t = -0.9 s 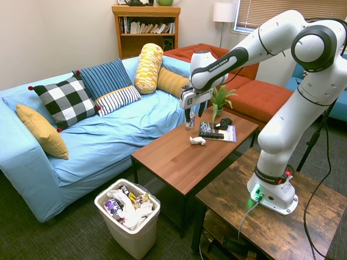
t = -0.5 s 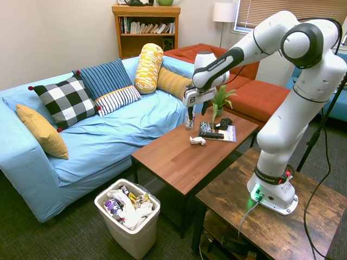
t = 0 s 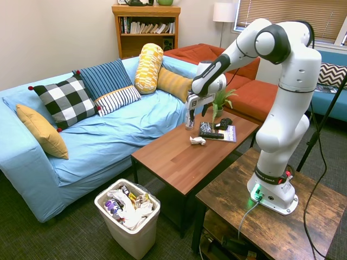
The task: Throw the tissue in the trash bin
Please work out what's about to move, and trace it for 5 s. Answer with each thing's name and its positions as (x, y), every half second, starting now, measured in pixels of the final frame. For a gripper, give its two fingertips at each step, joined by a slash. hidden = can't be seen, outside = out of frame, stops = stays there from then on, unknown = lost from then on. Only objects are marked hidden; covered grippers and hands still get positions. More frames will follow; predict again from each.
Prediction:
crumpled white tissue: (198, 141) (198, 141) (198, 141) (198, 141) (198, 141) (198, 141) (198, 141) (193, 137) (181, 128) (157, 137) (137, 160)
robot gripper: (192, 121)/(203, 116) (187, 131)/(197, 127) (185, 138)/(195, 134) (186, 141)/(196, 137) (189, 142)/(198, 138) (191, 141)/(197, 138) (193, 140)/(196, 138) (188, 135)/(190, 134) (175, 126)/(177, 125) (152, 135)/(154, 134) (131, 157)/(133, 156)

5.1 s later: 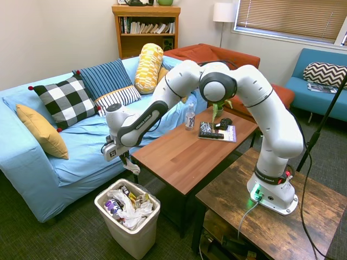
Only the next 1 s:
crumpled white tissue: (132, 167) (130, 178) (132, 191)
robot gripper: (126, 165)/(128, 163) (123, 175)/(126, 173) (121, 177)/(129, 171)

